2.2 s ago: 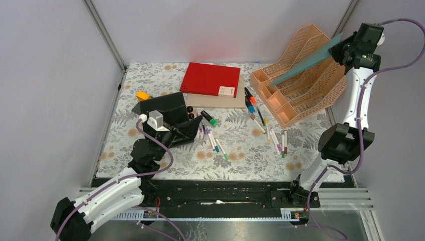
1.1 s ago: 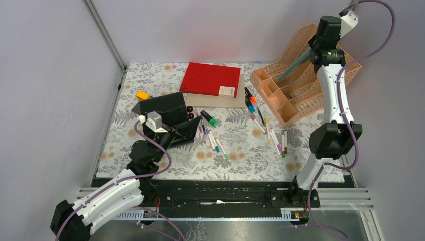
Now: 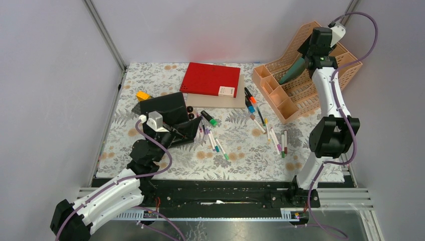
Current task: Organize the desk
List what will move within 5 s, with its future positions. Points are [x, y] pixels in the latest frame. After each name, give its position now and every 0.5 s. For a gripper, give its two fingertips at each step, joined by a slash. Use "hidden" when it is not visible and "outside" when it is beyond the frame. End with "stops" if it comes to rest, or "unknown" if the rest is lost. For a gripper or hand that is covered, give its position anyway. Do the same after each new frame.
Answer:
red binder: [211, 80] [211, 80] [211, 80] [211, 80] [211, 80] [209, 80] [206, 80] [205, 81] [209, 74] [213, 68] [213, 67]
robot's left gripper: [185, 107]/[201, 116] [204, 100]/[220, 109] [201, 108]/[217, 116] [194, 115]/[210, 121] [194, 115]/[210, 121] [194, 115]/[209, 121] [195, 116]/[210, 122] [196, 116]/[211, 121] [204, 111]/[219, 123] [218, 99]/[228, 116] [215, 82]/[224, 94]
robot's right gripper: [305, 47]/[315, 54] [284, 56]/[305, 52] [237, 91]/[246, 87] [229, 85]/[241, 87] [228, 85]/[239, 90] [227, 84]/[236, 89] [226, 86]/[231, 90] [228, 88]/[228, 88] [230, 70]/[230, 70] [233, 73]/[233, 73] [235, 73]/[235, 73]

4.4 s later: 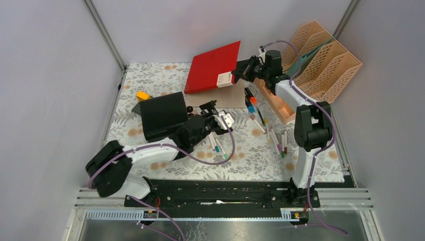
red binder: [212, 68] [213, 67] [213, 66] [215, 69] [216, 72] [221, 75] [225, 81] [231, 101] [236, 119] [239, 124] [243, 128]
robot's left gripper: [217, 101]/[228, 118] [216, 82]/[225, 95] [217, 80]/[221, 86] [219, 81]/[220, 83] [213, 83]/[216, 85] [210, 79]/[214, 82] [211, 80]/[214, 83] [218, 94]/[220, 97] [222, 105]/[223, 107] [222, 114]/[222, 116] [218, 112]/[220, 126]
robot's right gripper: [232, 72]/[232, 72] [234, 73]/[234, 73] [235, 72]/[235, 72] [237, 73]/[237, 73] [237, 73]/[245, 74] [244, 98]/[253, 85] [258, 109]/[266, 95] [260, 111]/[268, 96] [260, 97]/[265, 77] [253, 116]/[252, 108] [256, 120]/[256, 120]

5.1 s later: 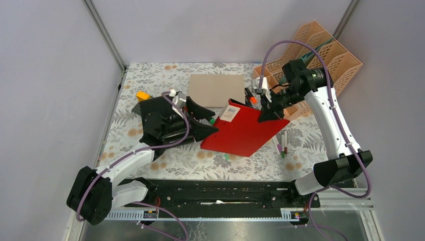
red binder: [244, 128] [246, 128] [248, 128] [246, 127] [242, 126] [243, 117] [248, 102] [261, 88] [281, 74] [292, 67] [306, 66]
robot's left gripper: [216, 113]/[219, 128] [220, 118]/[226, 135] [223, 126]/[225, 136] [226, 133]/[227, 136] [224, 133]/[224, 136] [219, 127]/[220, 130] [226, 111]/[227, 115] [243, 95]/[244, 98] [263, 81]/[264, 85] [273, 76]/[275, 79] [287, 77]/[289, 80]
robot's right gripper: [258, 120]/[258, 120] [260, 120]/[260, 120] [260, 120]/[260, 120] [260, 120]/[260, 120] [259, 123]/[261, 104] [264, 94]/[277, 73] [289, 96]/[309, 90] [303, 115]/[303, 115] [310, 116]/[310, 116] stops

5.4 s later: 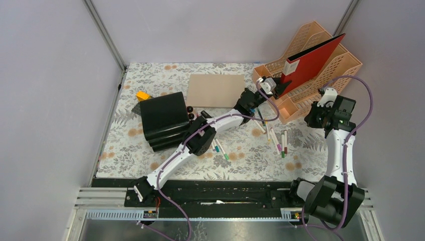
red binder: [308, 65] [307, 70] [307, 74] [309, 73] [311, 71] [307, 72] [304, 73] [308, 77] [310, 87] [285, 137] [264, 148]
robot's left gripper: [289, 76]/[291, 79] [286, 79]/[290, 84] [287, 78]/[291, 84] [288, 78]/[290, 82] [288, 80]/[291, 84] [288, 81]/[292, 86] [285, 80]/[292, 90] [271, 76]/[281, 91] [250, 86]/[261, 101] [243, 94]/[254, 110] [240, 112]/[249, 123]
robot's right gripper: [305, 118]/[305, 118] [296, 114]/[300, 114] [297, 88]/[312, 85] [306, 69]/[318, 77] [325, 42]/[332, 61] [319, 54]/[323, 70] [319, 59]/[321, 67] [333, 58]/[334, 63] [341, 54]/[341, 58] [336, 51]/[338, 57] [293, 104]/[305, 103]

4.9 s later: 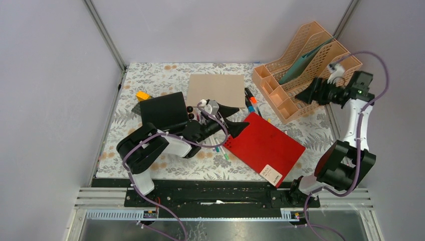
red binder: [264, 148] [264, 149] [263, 149] [263, 149] [265, 147] [267, 144] [268, 142] [267, 134] [264, 120] [260, 104] [255, 93]
robot's left gripper: [240, 109]/[249, 122] [232, 136]/[245, 141] [226, 161]/[241, 160] [237, 160]/[249, 156] [241, 161]/[252, 156] [243, 160]/[254, 156] [243, 159]/[255, 158] [229, 149]/[242, 155] [218, 132]/[230, 139] [228, 122]/[236, 127] [240, 111]/[244, 117]
robot's right gripper: [296, 96]/[308, 96] [278, 139]/[285, 128] [275, 142]/[283, 133] [274, 143]/[283, 136] [276, 139]/[281, 133] [275, 133]/[277, 129] [275, 130]/[275, 130] [273, 127]/[273, 127] [274, 110]/[274, 110] [274, 91]/[274, 91] [272, 88]/[272, 88]

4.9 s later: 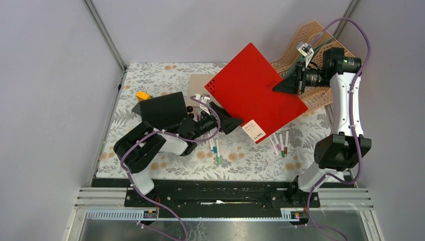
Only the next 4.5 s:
red binder: [256, 93] [248, 93] [239, 93] [249, 97] [258, 106] [260, 109] [262, 108] [257, 103] [272, 98] hidden
robot's left gripper: [238, 112]/[243, 119] [240, 111]/[241, 113] [229, 110]/[231, 112] [231, 104]/[233, 107] [244, 106]/[246, 109] [248, 109]/[249, 112] [248, 108]/[249, 111] [247, 105]/[250, 111] [225, 92]/[236, 108] [204, 108]/[216, 122]
robot's right gripper: [272, 88]/[272, 88] [272, 89]/[272, 89] [277, 95]/[285, 82] [277, 81]/[289, 67] [271, 89]/[282, 72] [269, 95]/[271, 77] [267, 98]/[266, 90] [270, 99]/[270, 99] [290, 92]/[290, 92] [296, 80]/[296, 80]

